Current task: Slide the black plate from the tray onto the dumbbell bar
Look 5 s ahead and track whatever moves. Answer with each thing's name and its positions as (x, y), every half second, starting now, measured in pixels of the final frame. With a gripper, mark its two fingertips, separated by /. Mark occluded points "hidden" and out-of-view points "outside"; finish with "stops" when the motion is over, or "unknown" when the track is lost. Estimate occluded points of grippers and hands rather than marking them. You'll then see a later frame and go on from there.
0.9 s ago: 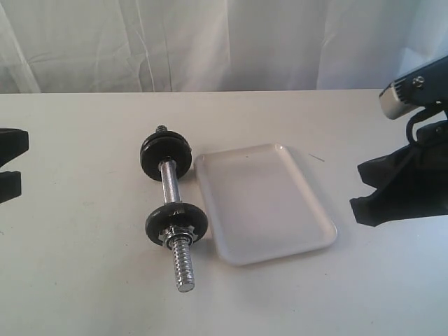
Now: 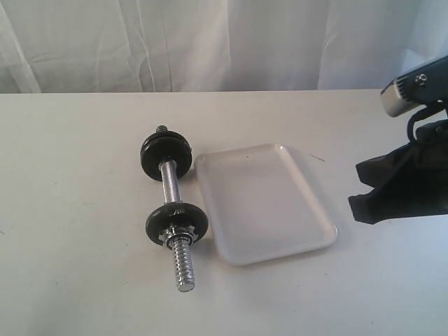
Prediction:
robot's right gripper: (359, 175)/(359, 175) (359, 175)/(359, 175) (359, 175)/(359, 175) (370, 170)/(370, 170) (432, 213)/(433, 213) outside outside stops

